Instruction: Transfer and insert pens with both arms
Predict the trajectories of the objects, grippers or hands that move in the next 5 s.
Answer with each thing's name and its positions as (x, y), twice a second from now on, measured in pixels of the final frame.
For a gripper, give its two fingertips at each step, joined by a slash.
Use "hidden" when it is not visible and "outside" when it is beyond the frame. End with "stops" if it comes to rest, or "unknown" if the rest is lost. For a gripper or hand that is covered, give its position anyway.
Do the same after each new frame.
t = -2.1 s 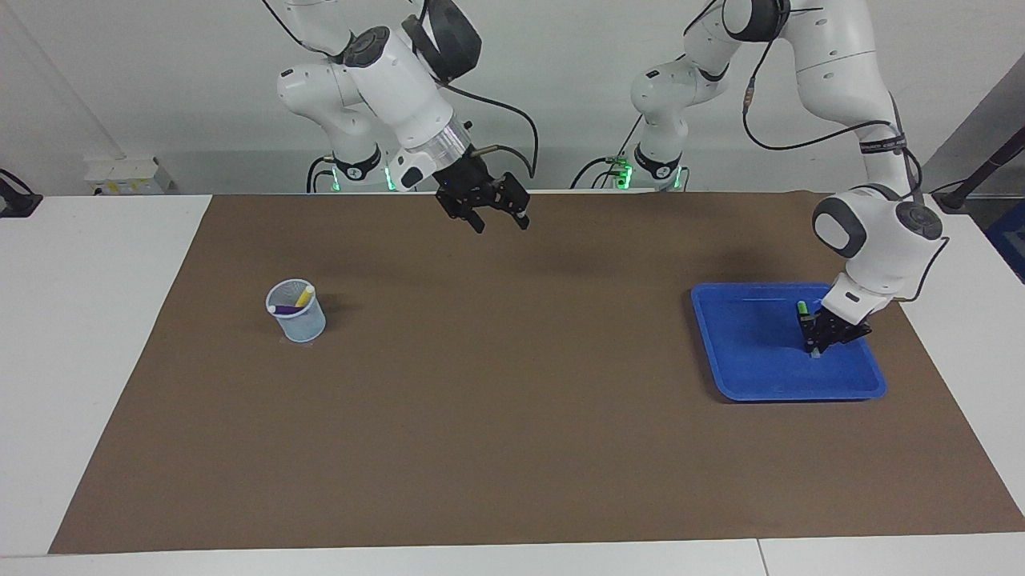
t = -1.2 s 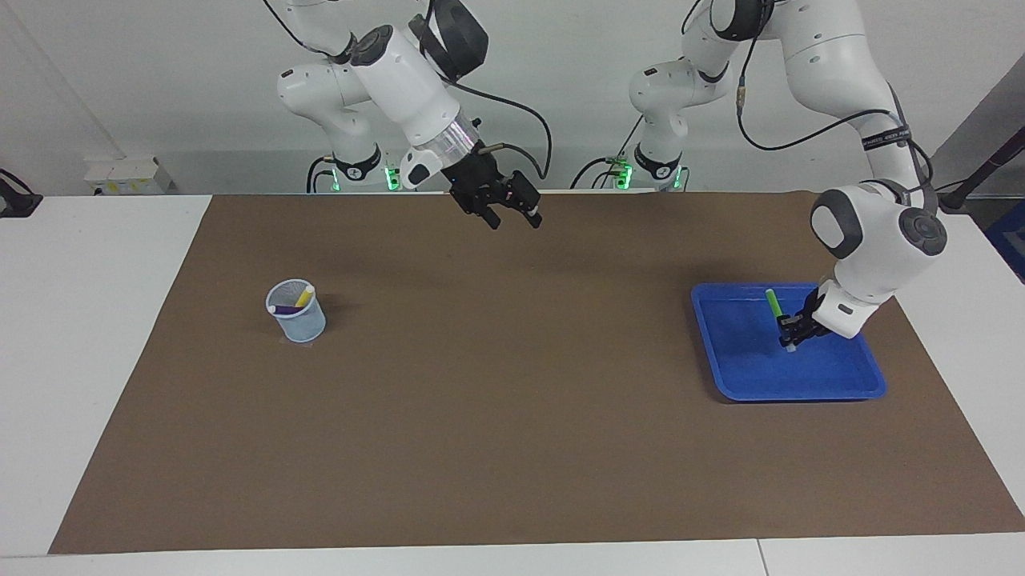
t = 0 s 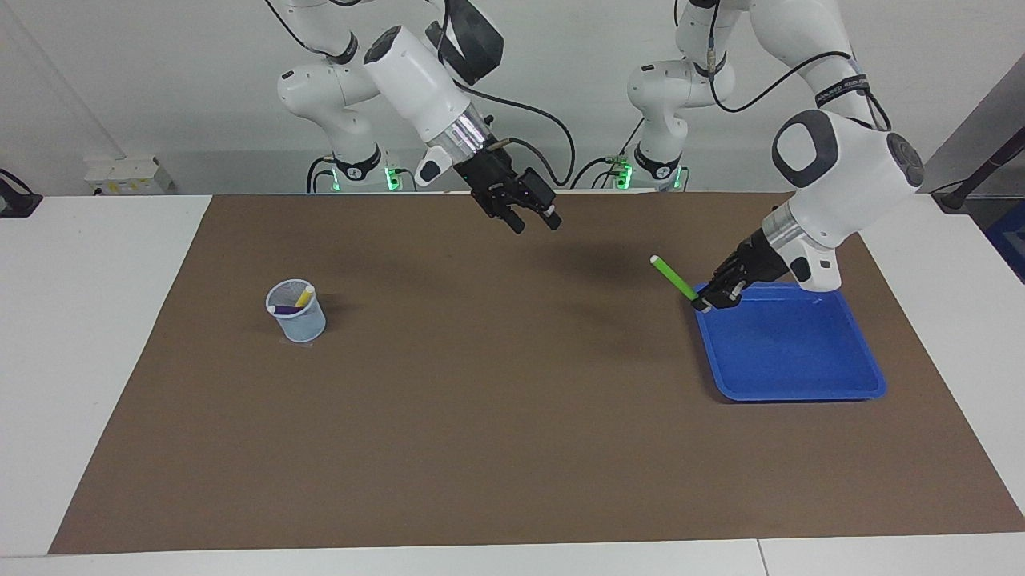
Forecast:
green pen: (679, 283) (639, 266) (626, 242) (625, 242) (625, 242) (625, 242) (623, 242) (622, 242) (620, 243) (615, 248) (541, 255)
robot's left gripper: (697, 307)/(699, 301) (658, 288)/(658, 281) (645, 260)/(645, 253) (645, 259)/(644, 252) (644, 259)/(643, 251) (644, 258)/(643, 251) (643, 257)/(642, 250) (643, 258)/(642, 250) (641, 259)/(639, 245) (647, 263)/(643, 227) (655, 254)/(673, 233)
robot's right gripper: (524, 231)/(557, 227) (552, 223)/(583, 217) (577, 240)/(604, 236) (593, 230)/(617, 225) (600, 227)/(621, 223) (600, 230)/(617, 226) (603, 232)/(610, 231) (603, 233)/(610, 232) (601, 235)/(608, 234) (596, 239)/(603, 238) (531, 251)/(540, 249)

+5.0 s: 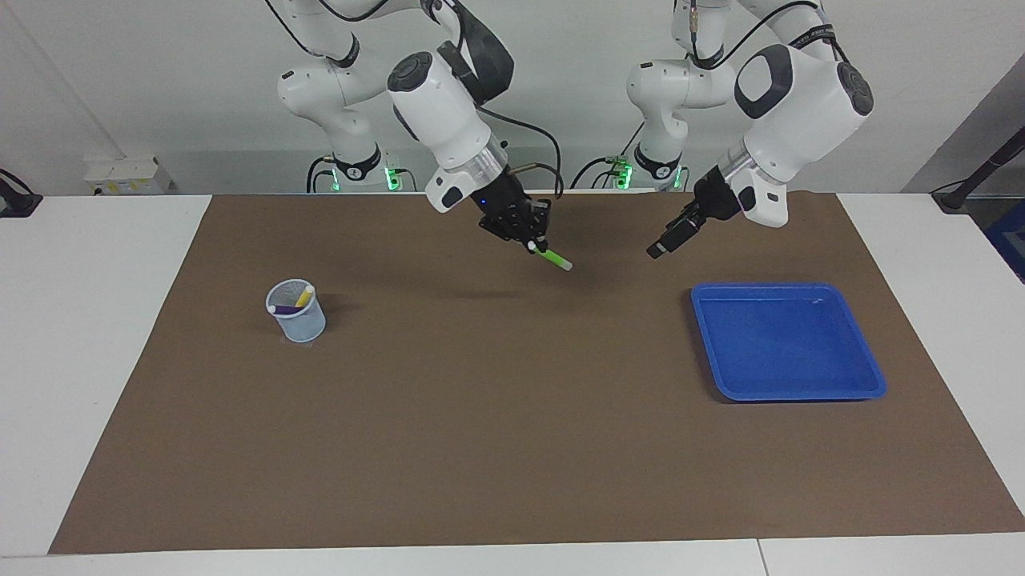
green pen: (548, 256) (418, 240) (312, 250) (294, 287) (297, 304) stops
robot's left gripper: (654, 255)/(670, 232) (681, 253)/(715, 243) (739, 251)/(781, 243) (751, 251)/(795, 242) (757, 247)/(804, 239) (772, 209)/(821, 201) (767, 210)/(817, 203) (764, 207)/(814, 201) stops
robot's right gripper: (537, 251)/(545, 250) (408, 232)/(418, 230) (292, 249)/(302, 245) (288, 285)/(298, 281) (284, 291)/(304, 282) (254, 264)/(305, 243) (248, 215)/(305, 199) (251, 229)/(309, 215) stops

